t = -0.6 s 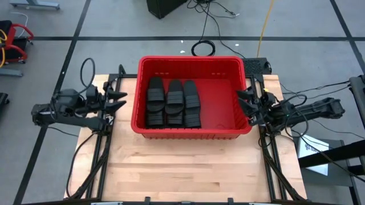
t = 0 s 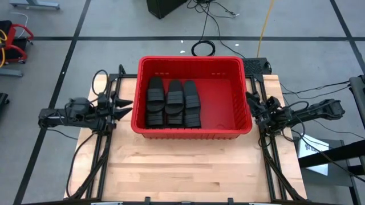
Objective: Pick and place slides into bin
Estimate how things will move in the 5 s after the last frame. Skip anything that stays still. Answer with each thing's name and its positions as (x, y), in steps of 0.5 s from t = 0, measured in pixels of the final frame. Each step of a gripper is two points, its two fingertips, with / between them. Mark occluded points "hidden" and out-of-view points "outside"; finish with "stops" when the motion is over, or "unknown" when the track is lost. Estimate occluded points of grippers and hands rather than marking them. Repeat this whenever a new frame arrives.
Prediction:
robot's left gripper: (133, 102)/(132, 108) (138, 107)/(137, 113) (141, 110)/(140, 116) stops
robot's right gripper: (248, 101)/(245, 95) (243, 102)/(241, 96) (241, 102)/(240, 97) (233, 107)/(233, 101) stops

